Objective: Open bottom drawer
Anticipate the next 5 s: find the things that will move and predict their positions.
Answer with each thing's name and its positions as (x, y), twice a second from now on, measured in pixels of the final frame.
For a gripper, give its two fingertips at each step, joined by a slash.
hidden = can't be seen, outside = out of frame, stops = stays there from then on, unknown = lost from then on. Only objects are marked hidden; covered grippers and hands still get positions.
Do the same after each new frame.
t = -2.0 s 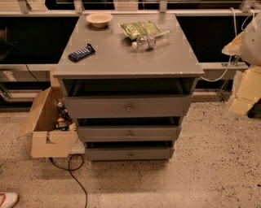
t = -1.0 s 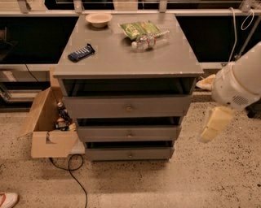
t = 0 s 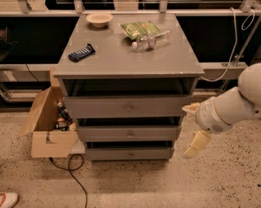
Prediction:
robot gripper with yellow fingers: (183, 108)/(186, 157) (173, 127)/(178, 171) (164, 143)/(170, 184) (160, 147)/(166, 187) (158, 148)/(165, 186) (155, 150)/(162, 184) (150, 149)/(156, 180) (149, 149)/(155, 179) (149, 147)/(154, 177) (148, 145)/(153, 174) (148, 143)/(152, 171)

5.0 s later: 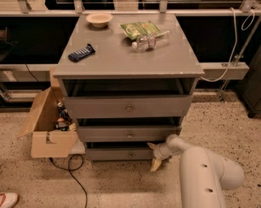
gray drawer with round knob: (130, 151) (130, 151) (130, 153) (130, 154) (130, 156) (130, 156) (130, 156) (130, 156) (130, 160) (130, 163) (130, 163)
robot gripper with yellow fingers: (148, 143)/(152, 171) (147, 143)/(149, 169) (146, 146)/(147, 162) (146, 148)/(147, 161) (146, 144)/(150, 170) (146, 145)/(152, 173) (148, 151)/(154, 179) (148, 153)/(150, 175) (149, 161)/(150, 174) (149, 167)/(151, 176) (149, 166)/(150, 176)

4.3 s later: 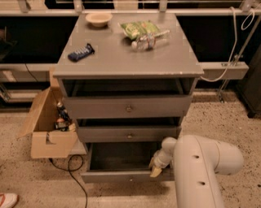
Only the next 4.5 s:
gray drawer with round knob: (130, 163) (130, 163) (130, 163) (130, 163) (130, 163) (130, 163) (130, 166) (130, 171) stops
robot gripper with yellow fingers: (149, 167)/(151, 176) (149, 167)/(151, 176) (149, 166)/(150, 176) (149, 165)/(151, 179) (148, 162)/(153, 190) (150, 166)/(153, 191) (151, 173)/(153, 190) (152, 181)/(154, 192) (153, 180)/(155, 192) (154, 175)/(156, 189)

